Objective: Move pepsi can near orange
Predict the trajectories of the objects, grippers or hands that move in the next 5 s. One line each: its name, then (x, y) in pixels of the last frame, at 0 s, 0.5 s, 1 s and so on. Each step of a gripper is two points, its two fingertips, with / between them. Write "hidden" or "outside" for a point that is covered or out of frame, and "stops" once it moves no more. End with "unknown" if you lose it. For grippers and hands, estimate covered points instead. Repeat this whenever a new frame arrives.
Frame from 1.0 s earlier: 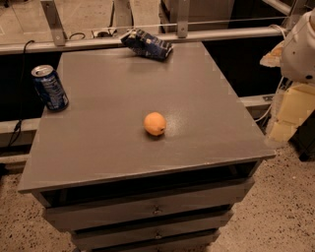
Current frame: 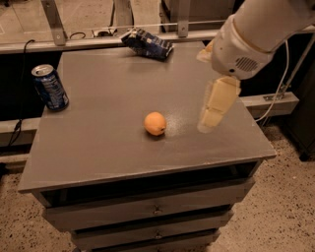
blue pepsi can: (50, 88) (50, 88) (50, 88) (50, 88) (50, 88) (50, 88) (50, 88) (50, 88) (50, 88) (63, 80) (89, 80)
robot gripper: (204, 129)/(198, 58) (183, 125)/(178, 56) (162, 121)/(157, 55) (128, 118)/(129, 56) (93, 116)/(100, 57) (65, 112)/(78, 58) (49, 106)/(69, 60) (35, 102)/(55, 66) (33, 94)/(45, 75) (48, 84)/(59, 68) (77, 83)/(85, 67)

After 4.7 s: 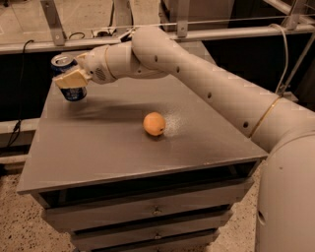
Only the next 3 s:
blue pepsi can: (69, 78) (99, 81) (122, 84) (141, 86) (150, 89) (152, 90) (153, 91)
robot gripper: (55, 81)/(64, 65) (88, 84)/(95, 68) (112, 88)/(118, 70) (131, 91)/(137, 72) (141, 93)/(146, 74) (144, 96)/(149, 76) (146, 101)/(151, 76)

